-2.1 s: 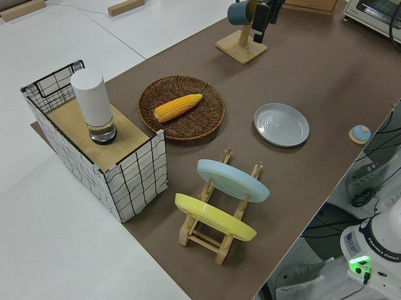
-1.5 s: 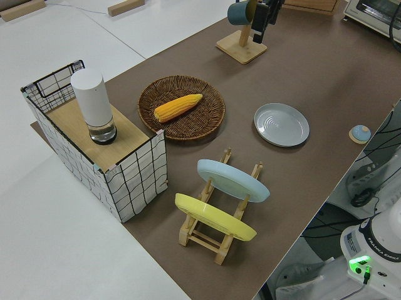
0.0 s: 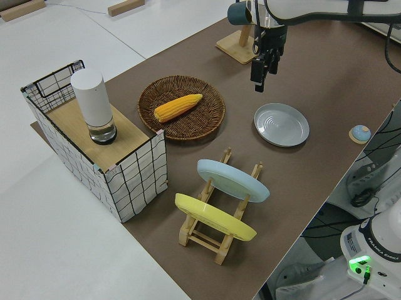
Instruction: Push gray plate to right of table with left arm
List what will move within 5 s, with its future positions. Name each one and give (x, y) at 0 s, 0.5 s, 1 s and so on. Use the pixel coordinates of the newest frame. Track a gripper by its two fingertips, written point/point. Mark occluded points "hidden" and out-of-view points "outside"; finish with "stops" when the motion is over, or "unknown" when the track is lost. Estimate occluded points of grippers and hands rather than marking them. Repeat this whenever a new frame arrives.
gray plate: (282, 125) (282, 125) (282, 125) (282, 125) (282, 125) (282, 125) (283, 122) (284, 120) (288, 116) (301, 107) (313, 99)
black robot gripper: (259, 91)/(273, 73) (261, 118)/(274, 100) (262, 145)/(275, 126) (264, 147)/(274, 133) (267, 146)/(273, 137) (269, 145)/(272, 140) (272, 142)/(274, 138) (275, 139)/(277, 136) (281, 134)/(282, 132) (294, 124)/(295, 122) (307, 115)/(308, 113)

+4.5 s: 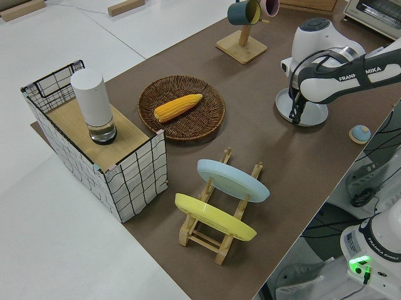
gray plate: (302, 107) (314, 98) (325, 89) (334, 81) (337, 76) (339, 73) stops
black robot gripper: (295, 124)/(296, 121) (308, 114)/(309, 112) (321, 105)/(322, 103) (331, 97)/(332, 95) (336, 92)/(337, 90) (338, 89)/(339, 87) (339, 90)/(341, 87) (341, 92)/(344, 87) (327, 88)/(333, 80) (306, 81)/(314, 68) (284, 74)/(295, 56)

